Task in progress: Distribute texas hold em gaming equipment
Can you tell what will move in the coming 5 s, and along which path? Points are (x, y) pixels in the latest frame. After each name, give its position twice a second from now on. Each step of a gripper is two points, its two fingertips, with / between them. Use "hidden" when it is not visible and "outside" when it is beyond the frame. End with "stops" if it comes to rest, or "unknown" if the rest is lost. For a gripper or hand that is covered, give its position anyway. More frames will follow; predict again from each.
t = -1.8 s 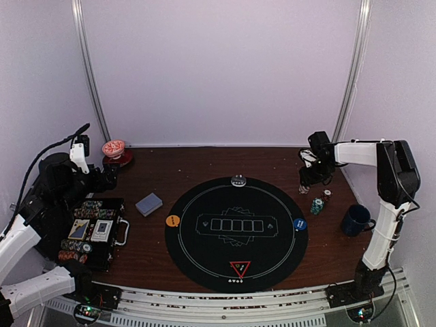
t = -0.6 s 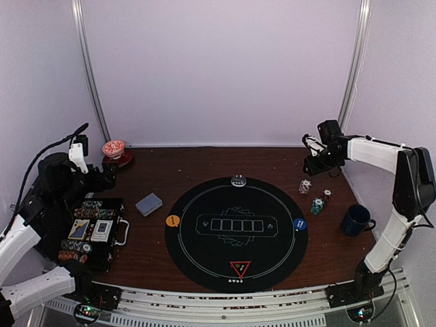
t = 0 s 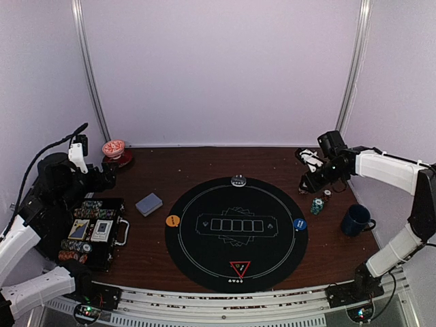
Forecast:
white and black poker chip: (306, 188) (297, 201) (296, 208) (295, 210) stops
right gripper: (308, 192)/(301, 186) (300, 206)/(293, 198) (299, 212)/(292, 205) (299, 214)/(291, 207) (299, 215)/(291, 208) (299, 215)/(290, 207) (299, 212)/(290, 203) (301, 187)/(294, 178) (303, 186)/(297, 178) (303, 190)/(297, 182) (303, 191)/(297, 183)

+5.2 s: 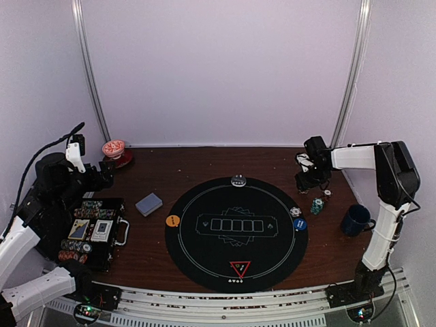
white and black poker chip: (305, 185) (305, 185) (305, 185) (299, 178) (238, 202) (207, 215) hidden hidden hidden hidden (172, 232)
right gripper: (303, 191)/(297, 183) (304, 189)/(300, 183) (305, 189)/(300, 183) (300, 182)/(294, 176) (241, 206)/(233, 201) (199, 231)/(188, 225) (184, 242)/(171, 235) (180, 241)/(167, 234) (181, 242)/(165, 235) (189, 231)/(174, 223) (261, 173)/(251, 165)

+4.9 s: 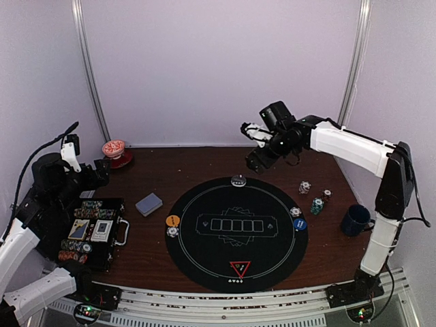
white and black poker chip: (305, 187) (305, 187) (305, 187) (305, 187) (305, 187) (305, 187) (305, 187) (305, 187) (305, 187) (297, 180) (266, 174)
right gripper: (257, 172)/(247, 164) (287, 179)/(280, 170) (303, 184)/(298, 175) (303, 191)/(298, 182) (303, 190)/(298, 181) (304, 190)/(299, 182) (304, 189)/(300, 183) (305, 189)/(300, 183) (305, 189)/(300, 183) (298, 183)/(293, 177) (268, 177)/(261, 172)

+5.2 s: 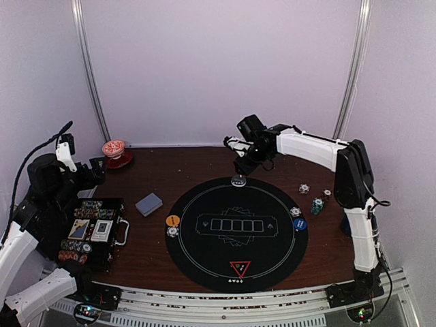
white and black poker chip: (240, 172) (222, 177) stops
right gripper: (243, 175)/(236, 170) (226, 180)/(217, 174) (227, 186)/(217, 179) (227, 188)/(217, 180) (227, 188)/(216, 180) (233, 187)/(222, 178) (273, 187)/(264, 178) (307, 189)/(300, 180) (312, 199)/(305, 191) (315, 206)/(309, 198) (317, 207)/(311, 199)

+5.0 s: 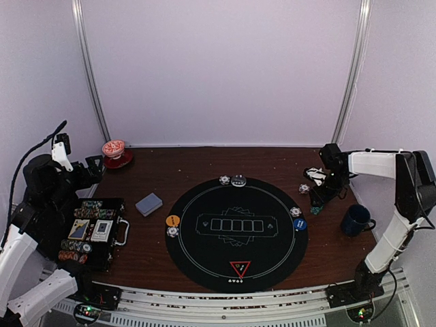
green poker chip: (317, 203) (317, 203) (312, 196) (302, 185) (288, 194) (289, 200) stops
right gripper: (317, 207)/(311, 199) (317, 207)/(312, 201) (312, 200)/(307, 195) (303, 189)/(298, 183) (291, 198)/(284, 191) (292, 204)/(284, 197) (292, 207)/(284, 200) (292, 207)/(284, 200) (292, 207)/(283, 199) (296, 203)/(287, 195) (316, 190)/(308, 182)

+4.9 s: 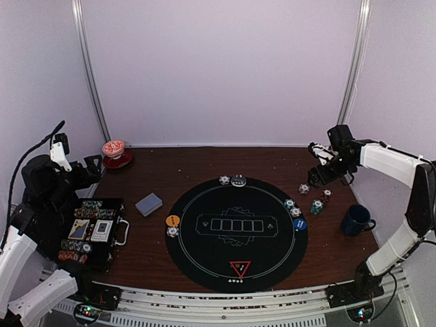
green poker chip: (317, 205) (317, 205) (317, 205) (317, 205) (317, 205) (314, 204) (292, 191) hidden hidden hidden hidden
right gripper: (315, 188)/(308, 180) (319, 203)/(312, 195) (317, 209)/(310, 201) (317, 210)/(311, 203) (317, 209)/(312, 203) (315, 208)/(310, 202) (288, 198)/(280, 192) (218, 227)/(209, 221) (193, 241)/(180, 235) (189, 246)/(176, 239) (185, 250)/(171, 243)

